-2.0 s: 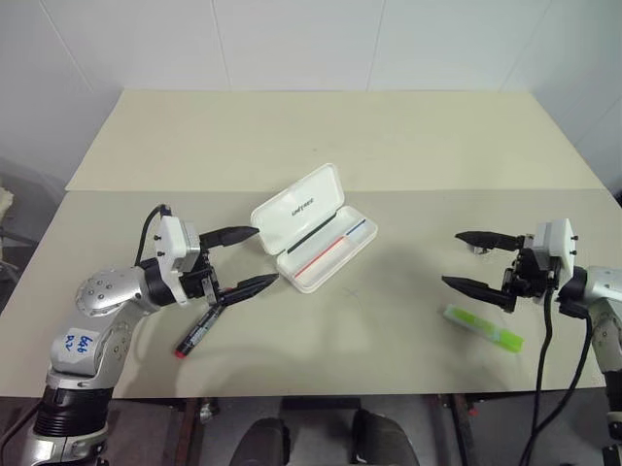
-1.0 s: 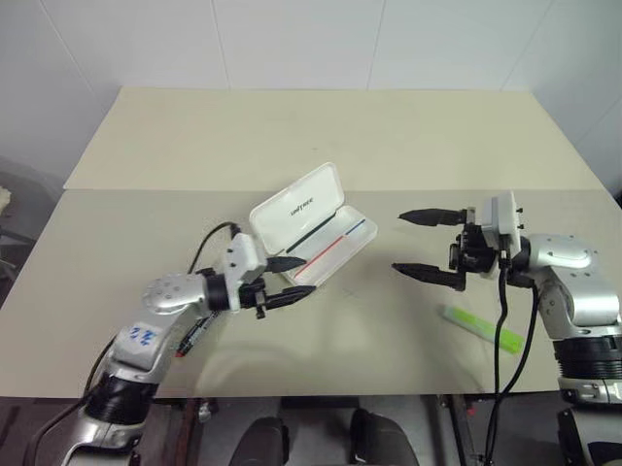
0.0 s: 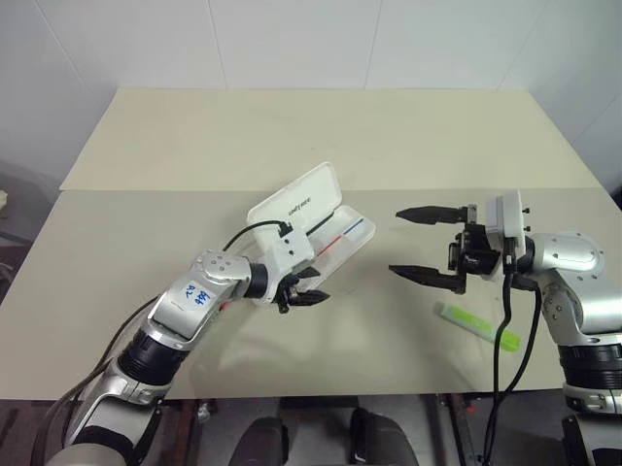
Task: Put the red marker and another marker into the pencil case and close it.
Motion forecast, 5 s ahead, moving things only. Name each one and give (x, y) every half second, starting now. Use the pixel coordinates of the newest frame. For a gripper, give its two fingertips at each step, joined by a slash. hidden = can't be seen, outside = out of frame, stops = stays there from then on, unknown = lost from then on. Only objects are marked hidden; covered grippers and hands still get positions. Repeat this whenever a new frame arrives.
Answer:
white pencil case: (313, 228) (325, 223) (338, 233) (356, 255) (361, 262) (359, 266) stops
red and black marker: (202, 322) (202, 322) (202, 322) (202, 322) (202, 322) hidden hidden (202, 322) (202, 321) (200, 317) (222, 309)
left gripper: (321, 274)/(329, 296) (313, 283)/(317, 294) (313, 295)/(316, 303) (317, 313)/(318, 320) (324, 312)/(325, 335) (330, 301)/(331, 347) (299, 290)/(313, 333) (224, 285)/(259, 320) (157, 308)/(199, 332) (163, 320)/(201, 341) (192, 314)/(215, 330)
right gripper: (396, 215)/(389, 267) (394, 206)/(386, 260) (393, 201)/(385, 256) (400, 208)/(393, 262) (404, 210)/(395, 265) (399, 207)/(391, 261) (384, 205)/(379, 258) (368, 210)/(370, 263) (363, 226)/(374, 282) (363, 230)/(376, 287) (373, 229)/(383, 286)

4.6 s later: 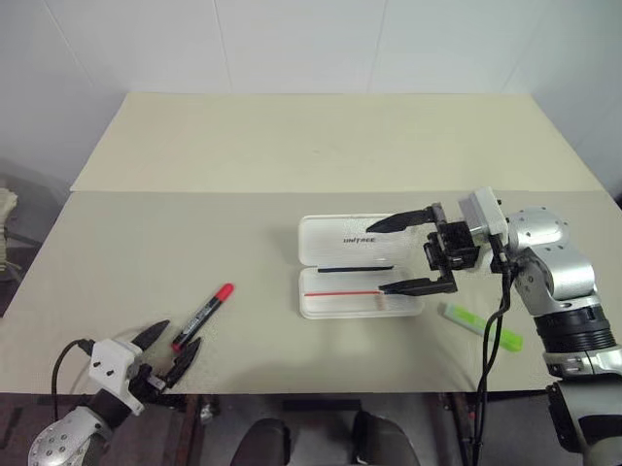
red and black marker: (203, 317) (227, 308) (251, 299) (291, 289) (333, 279) (350, 275) (349, 281) stops
green highlighter: (479, 326) (479, 326) (479, 326) (479, 326) (479, 326) (479, 326) (479, 326) (479, 325) (475, 322) (471, 321) (448, 284)
left gripper: (169, 320)/(201, 338) (198, 313)/(219, 328) (227, 305)/(236, 318) (271, 292)/(275, 306) (313, 278)/(316, 291) (333, 266)/(340, 288) (337, 253)/(352, 300) (298, 251)/(310, 302) (281, 256)/(289, 310) (268, 260)/(273, 314) (262, 260)/(267, 312)
right gripper: (365, 230)/(378, 287) (375, 229)/(384, 286) (384, 228)/(390, 284) (405, 232)/(403, 287) (420, 236)/(410, 289) (424, 240)/(410, 290) (427, 241)/(411, 290) (471, 278)/(458, 319) (492, 312)/(484, 347) (474, 315)/(466, 334) (450, 277)/(444, 297)

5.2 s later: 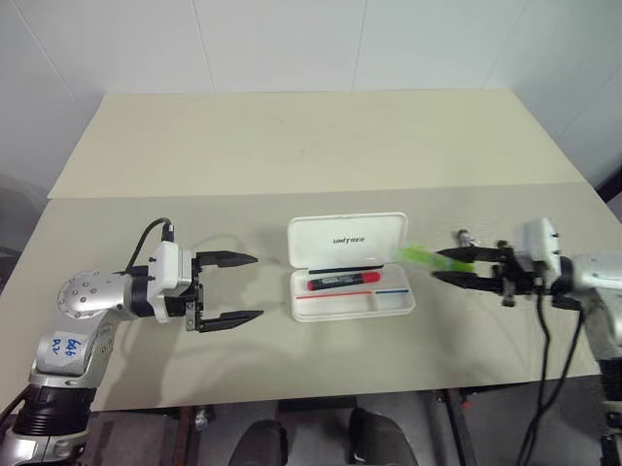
green highlighter: (435, 259) (341, 304) stops
small grey figurine: (467, 240) (467, 240) (467, 240) (467, 240) (467, 240) (467, 240) (467, 240) (467, 240) (464, 239) (443, 259) (400, 290)
left gripper: (259, 260)/(264, 312) (250, 264)/(259, 315) (248, 265)/(259, 316) (247, 264)/(259, 315) (254, 257)/(264, 310) (280, 252)/(291, 304) (290, 251)/(300, 303) (290, 248)/(300, 298) (290, 246)/(301, 296) (290, 246)/(302, 298) (290, 252)/(302, 303)
right gripper: (435, 252)/(431, 274) (339, 293)/(341, 316) (336, 291)/(340, 316) (331, 283)/(337, 317) (360, 252)/(363, 302) (438, 214)/(408, 240) (482, 220)/(443, 231) (483, 232)/(449, 240) (470, 234)/(452, 237) (439, 254)/(432, 262) (395, 285)/(395, 297)

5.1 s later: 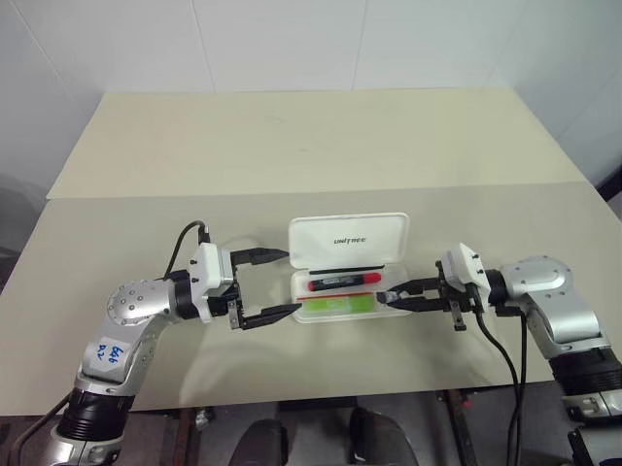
white pencil case: (352, 267) (352, 267) (352, 267) (352, 267) (352, 267) (352, 267) (352, 267) (353, 272) (359, 292) stops
left gripper: (290, 253)/(302, 305) (288, 252)/(301, 304) (286, 251)/(299, 302) (281, 254)/(292, 296) (270, 263)/(275, 282) (263, 256)/(264, 261) (274, 231)/(275, 235) (297, 238)/(298, 243) (329, 271)/(329, 275) (346, 285)/(346, 288) (351, 285)/(352, 289)
right gripper: (386, 291)/(387, 304) (389, 283)/(392, 308) (391, 274)/(397, 313) (402, 259)/(404, 304) (429, 249)/(424, 294) (446, 243)/(436, 286) (445, 242)/(435, 285) (445, 240)/(434, 285) (443, 236)/(430, 281) (440, 222)/(425, 270) (438, 223)/(420, 270)

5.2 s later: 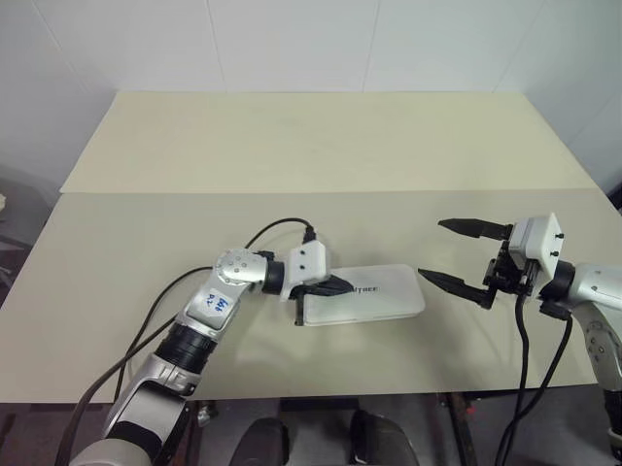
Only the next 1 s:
left gripper: (353, 285)/(354, 289) (265, 258)/(279, 295) (258, 236)/(280, 279)
right gripper: (437, 223)/(418, 270) (423, 222)/(406, 265) (444, 231)/(426, 272)

